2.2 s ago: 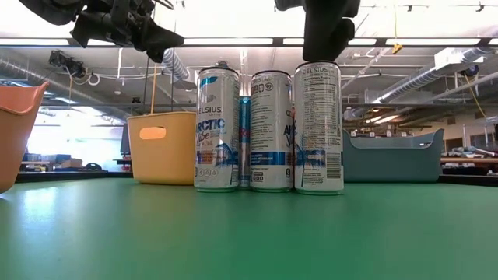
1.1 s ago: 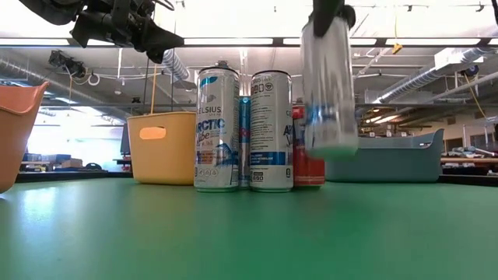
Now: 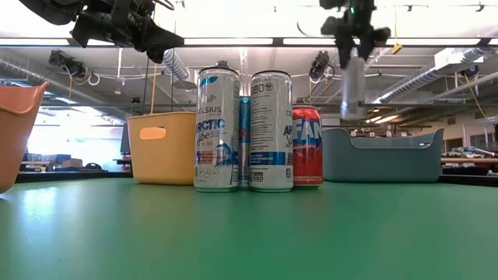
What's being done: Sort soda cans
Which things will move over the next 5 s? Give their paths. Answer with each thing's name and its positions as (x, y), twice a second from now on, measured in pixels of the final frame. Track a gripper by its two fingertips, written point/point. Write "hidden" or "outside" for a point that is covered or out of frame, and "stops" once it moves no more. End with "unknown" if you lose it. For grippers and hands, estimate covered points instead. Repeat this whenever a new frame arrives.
white Celsius can: (354, 87) (391, 124) (384, 146) (384, 149) stops
robot's right gripper: (344, 68)/(357, 69) (375, 106)/(390, 103) (370, 126)/(387, 124) (369, 130)/(386, 128) (368, 130)/(387, 128) (366, 122)/(385, 118) (315, 82)/(328, 89) (279, 25)/(284, 47) (261, 52)/(268, 73) (261, 70)/(267, 88) (258, 61)/(263, 80)

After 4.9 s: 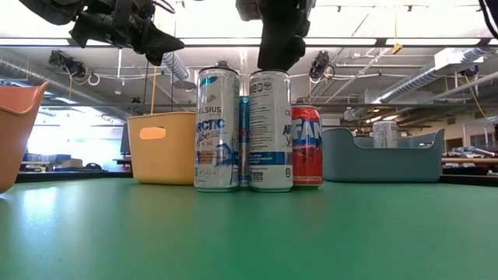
white Celsius can: (271, 131) (272, 131) (272, 131) (270, 80) (296, 42) (338, 93) (346, 118) (353, 143) (357, 149) stops
robot's right gripper: (261, 69)/(266, 86) (268, 62)/(272, 82) (264, 85)/(268, 99) (264, 27)/(266, 50) (289, 11)/(299, 21) (325, 75)/(338, 75) (329, 114)/(342, 113) (338, 131)/(352, 130) (338, 130)/(354, 129) (344, 132)/(362, 128) (331, 98)/(346, 100)

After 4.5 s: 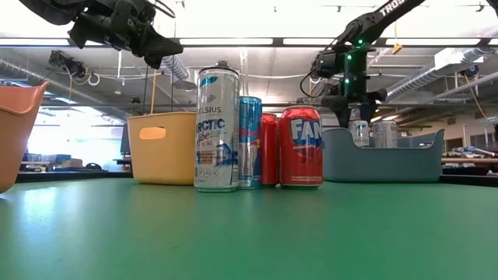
robot's right gripper: (344, 132)/(362, 128) (331, 98)/(346, 100) (356, 43)/(358, 51) outside outside outside outside outside outside outside outside

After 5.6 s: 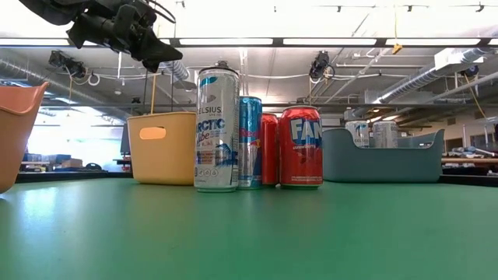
white Celsius can: hidden hidden hidden hidden hidden hidden (475, 168) (476, 168) (477, 167) (455, 147) (395, 98)
robot's right gripper: outside outside outside outside outside (409, 14)/(423, 38) (357, 72)/(396, 113) (347, 144)/(386, 167) (352, 221)/(381, 214) (259, 124)/(289, 135) (298, 13)/(318, 12)

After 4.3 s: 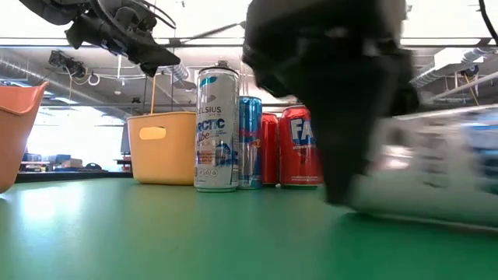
white Celsius can: (479, 166) (419, 117) (360, 68) (395, 121) (408, 139) (407, 143) (401, 145) (396, 146) stops
robot's left gripper: (180, 61)/(180, 61) (187, 54)/(187, 54) (188, 41)/(188, 41) (188, 40)/(188, 40) (188, 40)/(188, 40) (188, 40)/(188, 40) (188, 42)/(188, 42) (188, 42)/(188, 42) (187, 46)/(187, 46) stops
robot's right gripper: (329, 202)/(354, 201) (254, 37)/(275, 44) (338, 41)/(359, 38) (381, 90)/(403, 87) (398, 105)/(422, 103) (391, 115)/(418, 111) (387, 118)/(414, 113) (372, 107)/(397, 97) (339, 94)/(358, 89) (275, 65)/(276, 66) (214, 29)/(221, 48)

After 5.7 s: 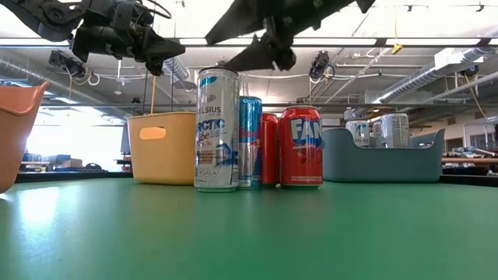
white Celsius can: (217, 129) (217, 129) (216, 130) (248, 81) (289, 20) (357, 82) (366, 119) (369, 131) (371, 141) (369, 143) (368, 145)
robot's left gripper: (185, 49)/(185, 49) (186, 52)/(186, 51) (187, 59)/(187, 59) stops
robot's right gripper: (206, 43)/(224, 68) (200, 68)/(220, 88) (198, 82)/(214, 96) (181, 29)/(196, 47) outside (340, 54)/(359, 55) (351, 92)/(370, 94) (355, 106)/(375, 107) (356, 114)/(377, 116) (352, 124)/(375, 124) (348, 124)/(371, 125)

